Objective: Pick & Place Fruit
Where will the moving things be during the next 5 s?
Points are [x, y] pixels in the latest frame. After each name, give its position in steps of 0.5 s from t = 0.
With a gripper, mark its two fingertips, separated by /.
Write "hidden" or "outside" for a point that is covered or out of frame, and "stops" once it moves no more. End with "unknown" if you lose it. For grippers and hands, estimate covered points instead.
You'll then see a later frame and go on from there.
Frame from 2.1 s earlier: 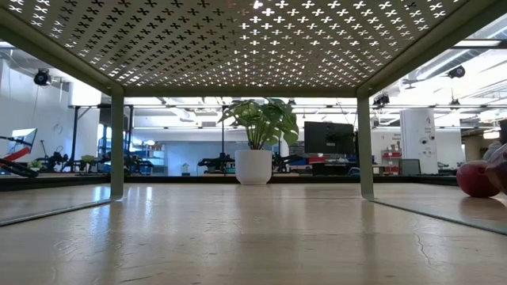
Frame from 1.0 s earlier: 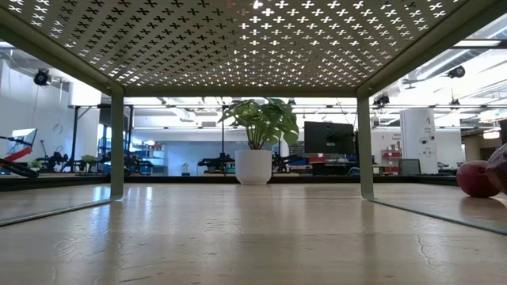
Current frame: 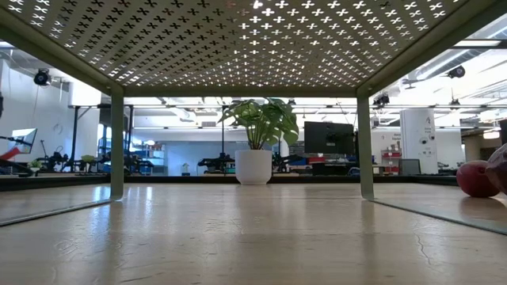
red round fruit: [478, 179] [478, 179] [478, 179] [478, 179] [478, 179] [479, 179] [481, 179] [474, 160] hidden hidden hidden
black robot gripper: outside outside outside outside [437, 125]/[467, 129] [452, 168]/[487, 171] [463, 196]/[497, 193] [456, 176]/[490, 173] outside outside outside

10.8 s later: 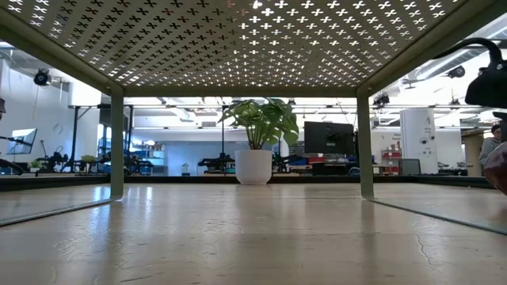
dark purple fruit: [500, 168] [500, 114] hidden hidden hidden hidden hidden hidden hidden hidden hidden

